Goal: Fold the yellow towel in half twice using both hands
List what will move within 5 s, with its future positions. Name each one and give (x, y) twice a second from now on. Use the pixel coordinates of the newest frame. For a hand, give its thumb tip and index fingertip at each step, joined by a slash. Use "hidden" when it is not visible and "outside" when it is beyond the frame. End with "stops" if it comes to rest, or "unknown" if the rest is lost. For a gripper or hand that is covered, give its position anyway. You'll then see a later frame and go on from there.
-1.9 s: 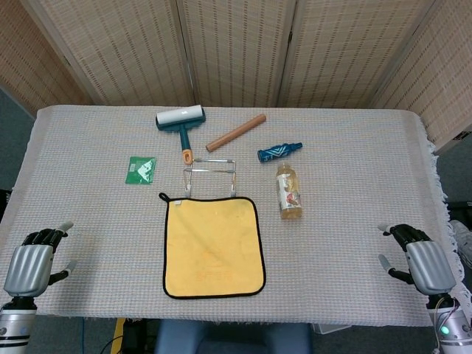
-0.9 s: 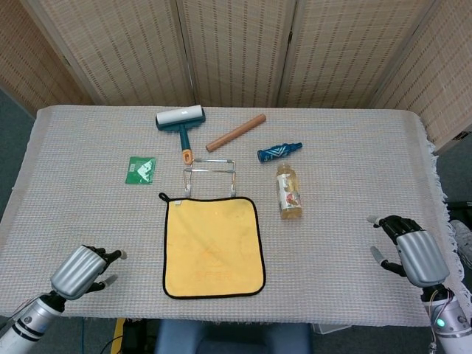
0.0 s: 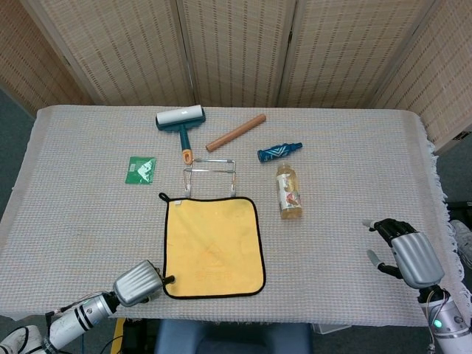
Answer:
yellow towel with dark backing: (213, 248) (213, 248) (213, 247) (213, 247) (213, 248) (213, 248) (213, 248) (211, 250) (209, 258) (208, 260) (207, 251)
left robot hand: (161, 292)/(172, 283) (168, 292)/(180, 282) (171, 290)/(181, 282) (173, 287)/(179, 282) (172, 287)/(177, 283) (171, 287)/(177, 284) (171, 288)/(176, 284) (167, 290)/(173, 286) (161, 299)/(166, 292) (157, 295)/(162, 285) (157, 267)/(160, 256)
right robot hand: (368, 251)/(363, 222) (372, 251)/(368, 222) (373, 251)/(368, 222) (355, 255)/(347, 227) (299, 277)/(288, 260) (273, 288)/(261, 277) (261, 290)/(251, 282) (258, 290)/(251, 285) (258, 298)/(253, 293) (254, 294)/(250, 287) (246, 269)/(243, 262)

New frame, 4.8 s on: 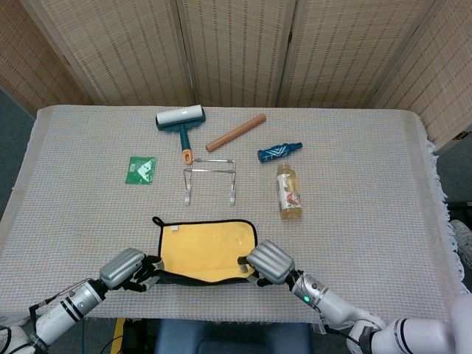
left robot hand: (158, 278)/(162, 268) (156, 250)/(158, 237) (157, 240)/(160, 227) (153, 243)/(161, 212) (144, 242)/(151, 210) (140, 245)/(146, 212) (137, 246)/(143, 213) (137, 246)/(142, 213) (133, 246)/(139, 213) stops
right robot hand: (249, 278)/(245, 271) (243, 256)/(240, 249) (237, 245)/(235, 237) (235, 239)/(232, 232) (236, 232)/(232, 225) (241, 231)/(235, 221) (251, 235)/(238, 220) (254, 240)/(242, 229) (252, 249)/(239, 237) (260, 244)/(246, 232) (252, 243)/(239, 232)

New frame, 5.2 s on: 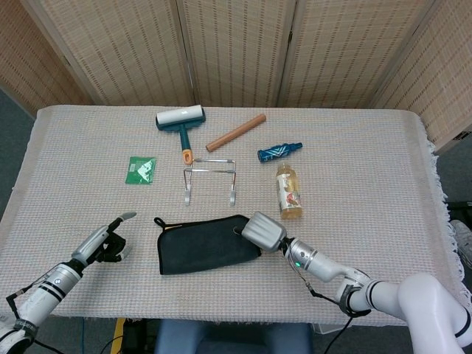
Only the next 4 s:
yellow towel with dark backing: (209, 245) (216, 228) (222, 206) (212, 185) (206, 172) (207, 171) (208, 180) (209, 185) (209, 185)
left robot hand: (131, 246)/(136, 213) (130, 246)/(135, 212) (129, 245)/(135, 212) (125, 248)/(132, 213) (121, 250)/(127, 215) (118, 250)/(123, 216) (117, 249)/(122, 215) (110, 240)/(114, 208) (93, 232)/(96, 201)
right robot hand: (249, 243)/(237, 232) (240, 218)/(231, 209) (230, 188)/(222, 180) (216, 163)/(209, 155) (205, 144)/(200, 136) (199, 138)/(194, 121) (207, 135)/(195, 108) (257, 150)/(241, 118) (323, 184)/(310, 153)

